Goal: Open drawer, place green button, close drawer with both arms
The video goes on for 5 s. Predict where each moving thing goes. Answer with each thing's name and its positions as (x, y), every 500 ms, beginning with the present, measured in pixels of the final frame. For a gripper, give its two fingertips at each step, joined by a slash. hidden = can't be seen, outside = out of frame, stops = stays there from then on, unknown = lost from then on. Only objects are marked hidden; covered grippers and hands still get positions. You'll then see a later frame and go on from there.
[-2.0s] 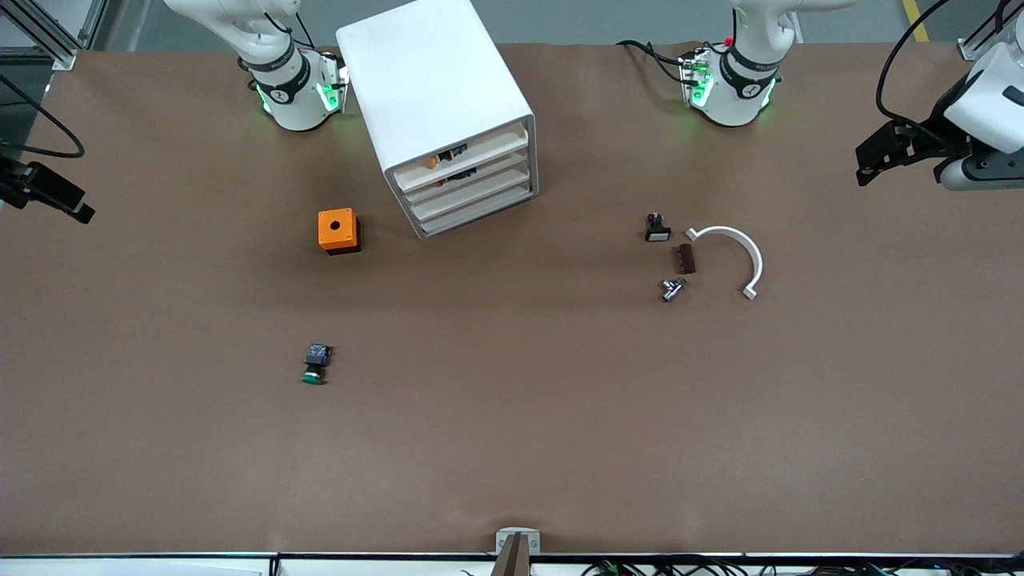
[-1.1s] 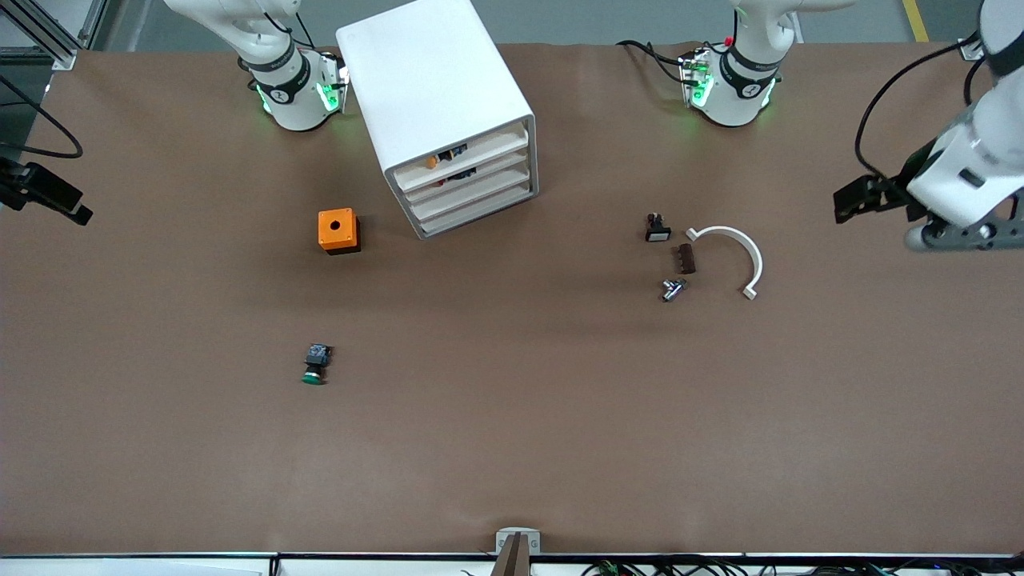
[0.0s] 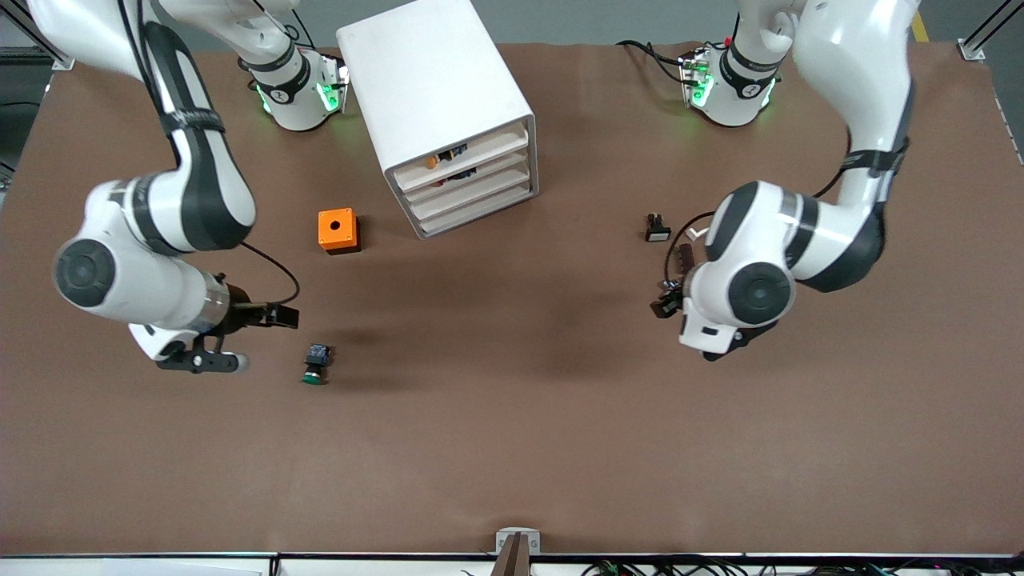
green push button: (317, 363) (317, 363) (317, 363) (312, 363) (300, 363) (282, 340) (324, 302) (383, 275) (433, 268) (471, 271) (479, 273)
white drawer: (454, 165) (454, 165) (454, 165) (454, 165) (454, 165) (466, 188) (484, 219) (490, 229) stops
robot's left gripper: (662, 300)/(703, 275) (589, 277)/(610, 238) (537, 244)/(536, 206) (504, 208)/(497, 186) (495, 192)/(492, 181) (506, 218)/(505, 213) (535, 266)/(534, 261) (538, 281)/(534, 262) (569, 306)/(560, 269) (593, 319)/(588, 276) (599, 327)/(603, 280)
robot's right gripper: (249, 323)/(296, 324) (283, 348)/(324, 351) (297, 344)/(333, 349) (311, 346)/(328, 349) (305, 348)/(322, 353) (289, 314)/(306, 324) (332, 276)/(348, 291) (407, 248)/(417, 266) (454, 247)/(461, 265) (493, 257)/(498, 274) (507, 263)/(511, 281)

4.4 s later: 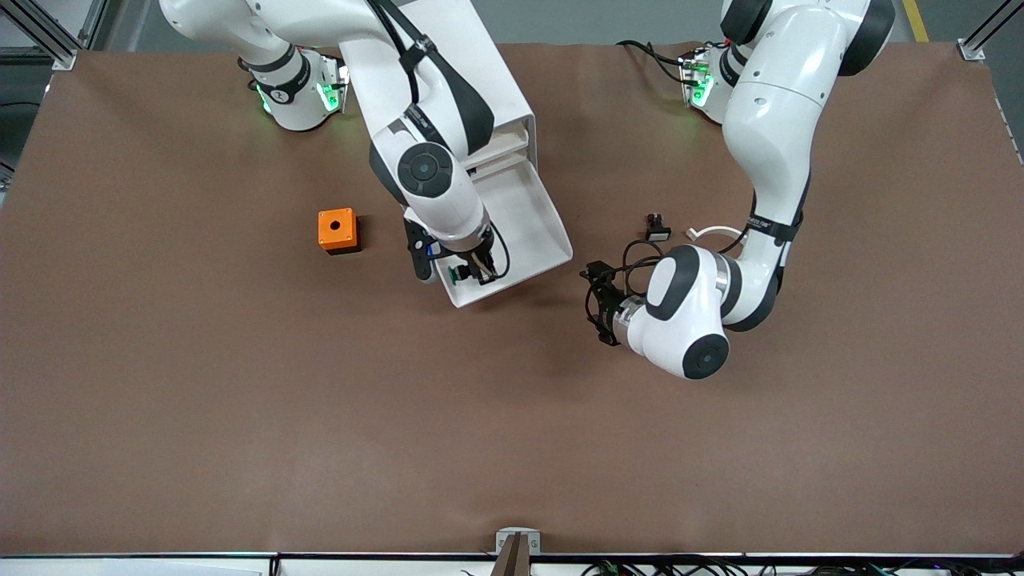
green push button: (469, 270) (478, 273) (486, 275) (491, 277) (491, 277) (491, 277) (491, 277) (487, 267) (473, 238) (459, 209) (453, 198)
white drawer: (490, 230) (490, 230) (490, 230) (490, 230) (490, 230) (490, 230) (490, 230) (485, 222) (472, 198) (459, 173) (454, 165)
robot's left gripper: (591, 316)/(584, 275) (598, 326)/(600, 280) (608, 332)/(621, 285) (604, 345)/(632, 307) (581, 345)/(619, 323) (551, 335)/(592, 324) (528, 312)/(569, 302) (508, 293)/(548, 281) (484, 261)/(523, 249) (470, 225)/(508, 214) (464, 215)/(502, 203)
robot's right gripper: (488, 255)/(493, 273) (506, 263)/(510, 280) (503, 261)/(512, 301) (399, 302)/(426, 340) (267, 313)/(304, 347) (162, 305)/(208, 328) (95, 267)/(152, 279) (77, 221)/(138, 228) (74, 214)/(135, 221) (64, 209)/(126, 216) (55, 207)/(118, 215)

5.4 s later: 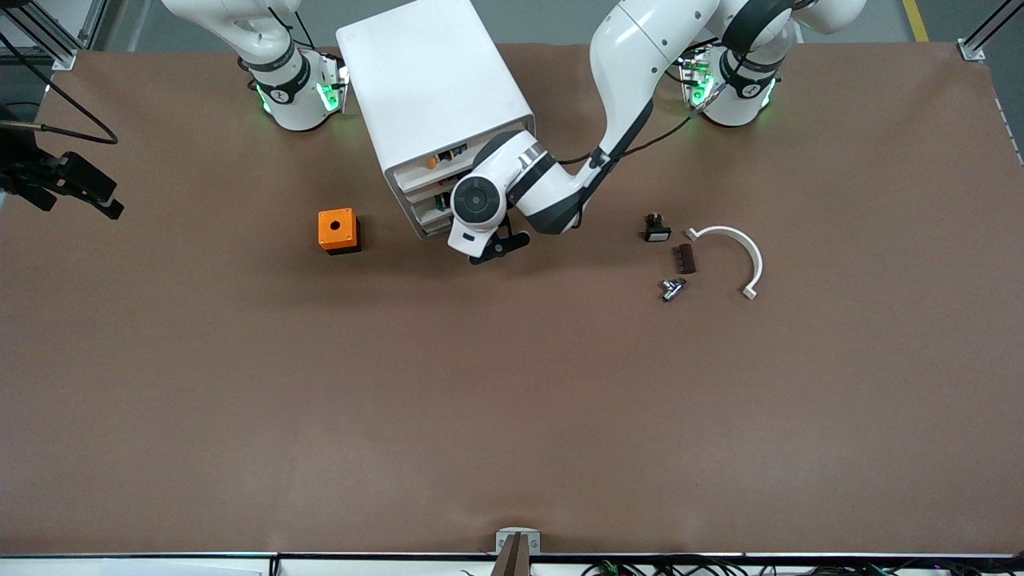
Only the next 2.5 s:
robot's left gripper: (467, 220)/(503, 205) (512, 281)/(550, 260) (594, 317)/(636, 289) (742, 290)/(793, 261) (838, 241)/(903, 227) (849, 200)/(917, 192)

